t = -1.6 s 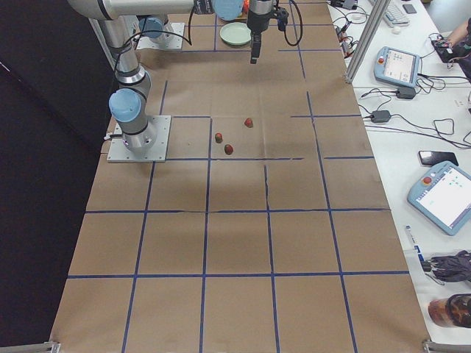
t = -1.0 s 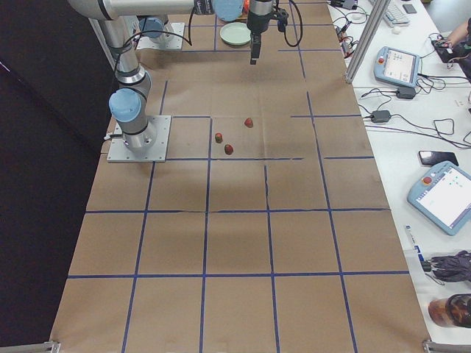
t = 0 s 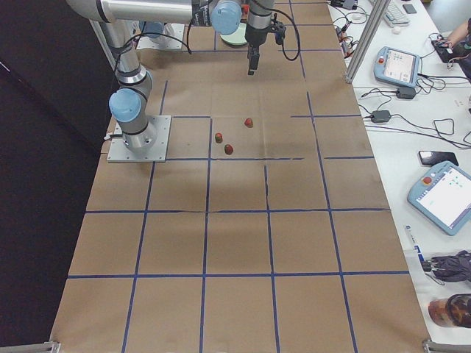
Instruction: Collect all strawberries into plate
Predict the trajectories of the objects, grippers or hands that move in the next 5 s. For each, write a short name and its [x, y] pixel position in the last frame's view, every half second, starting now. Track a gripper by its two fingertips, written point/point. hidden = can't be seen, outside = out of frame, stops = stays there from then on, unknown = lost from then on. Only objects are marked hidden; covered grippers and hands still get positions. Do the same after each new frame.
red strawberry: [249, 123] [249, 123] [249, 123] [249, 123] [249, 122] [249, 122] [250, 109] [250, 95] [251, 80] stops
robot's left gripper: outside outside outside outside outside outside outside outside outside outside/[228, 0] outside/[232, 8]
robot's right gripper: [250, 59]/[251, 74] [248, 83]/[250, 98] [246, 107]/[247, 122] [248, 115]/[249, 129] [247, 117]/[248, 130] [249, 120]/[250, 125] [255, 107]/[255, 112] [256, 73]/[256, 77] [251, 74]/[251, 78] [251, 71]/[252, 78] [254, 66]/[255, 79]

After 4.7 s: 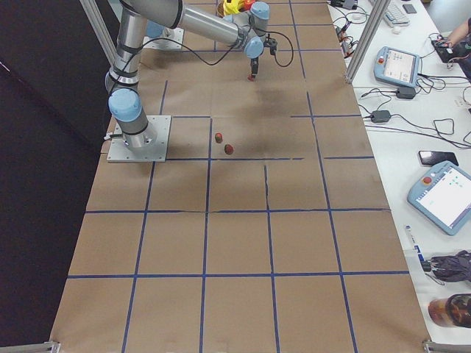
red strawberry: [251, 76] [251, 76] [251, 76] [251, 76] [251, 76] [251, 76] [251, 76] [248, 67] [242, 46] [236, 32] hidden
red strawberry with green top: [219, 138] [219, 138] [219, 138] [219, 138] [219, 138] [219, 138] [219, 138] [222, 135] [229, 131] [241, 119] [250, 95]
robot's left gripper: outside/[228, 3] [235, 3]/[234, 12] [247, 28]/[245, 38] [252, 50]/[250, 59] [254, 63]/[252, 73] [252, 69]/[251, 78] [251, 72]/[251, 79] [253, 70]/[252, 73] [245, 44]/[245, 48] [235, 29]/[234, 32] [234, 27]/[233, 30]
robot's right gripper: [252, 66]/[253, 77] [250, 71]/[252, 85] [235, 101]/[237, 116] [224, 118]/[227, 134] [223, 126]/[225, 142] [218, 129]/[220, 145] [216, 130]/[217, 144] [217, 135]/[218, 141] [227, 132]/[227, 137] [239, 119]/[240, 125] [252, 91]/[252, 97]

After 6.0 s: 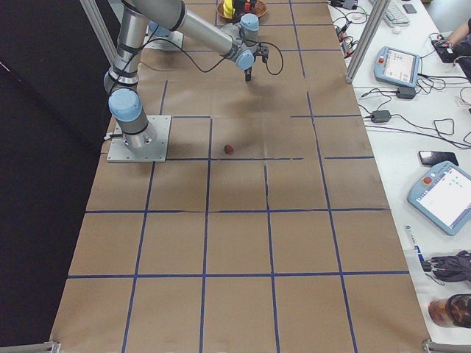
red strawberry with green top: [248, 77] [248, 77] [249, 76] hidden hidden hidden [249, 76] [246, 65] [242, 51] [238, 36] hidden
red strawberry: [229, 149] [229, 149] [229, 149] [229, 149] [229, 149] [229, 149] [229, 149] [232, 144] [235, 136] [239, 129] [242, 111]
robot's left gripper: [237, 21]/[234, 30] [240, 22]/[237, 30] [243, 25]/[242, 34] [246, 37]/[246, 46] [247, 60]/[247, 69] [248, 68]/[248, 77] [248, 72]/[248, 80] [250, 71]/[250, 74] [247, 42]/[246, 46] [239, 29]/[238, 32] [237, 27]/[235, 33]
robot's right gripper: [247, 76]/[247, 81] [250, 71]/[250, 81] [250, 67]/[251, 79] [249, 89]/[251, 102] [240, 121]/[243, 137] [231, 134]/[233, 150] [229, 138]/[231, 154] [227, 143]/[229, 155] [227, 147]/[228, 153] [235, 136]/[235, 141] [245, 106]/[245, 111]

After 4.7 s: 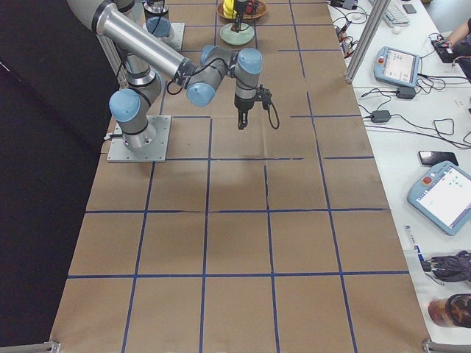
red strawberry: [241, 126] [243, 103] [245, 80] [247, 75] [248, 77] [248, 77] [248, 77] [248, 77] [248, 77] hidden hidden
robot's left gripper: [238, 28]/[236, 32] [238, 24]/[235, 32] [239, 25]/[237, 34] [240, 28]/[239, 37] [242, 30]/[240, 39] [245, 38]/[245, 46] [247, 58]/[248, 67] [249, 71]/[250, 80] [249, 75]/[249, 80] [249, 73]/[249, 76] [250, 48]/[249, 51]
robot's right gripper: [240, 125]/[240, 130] [246, 94]/[246, 98] [247, 72]/[246, 76] [246, 74]/[246, 79] [251, 67]/[249, 78] [253, 63]/[252, 77] [246, 62]/[245, 77] [246, 54]/[245, 69] stops

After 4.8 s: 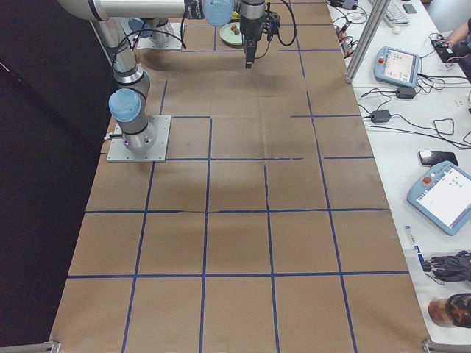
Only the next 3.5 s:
robot's left gripper: [251, 59]/[251, 62] [242, 34]/[241, 37] [234, 30]/[233, 33] [237, 24]/[235, 31] [242, 8]/[240, 16] outside outside outside/[237, 2]

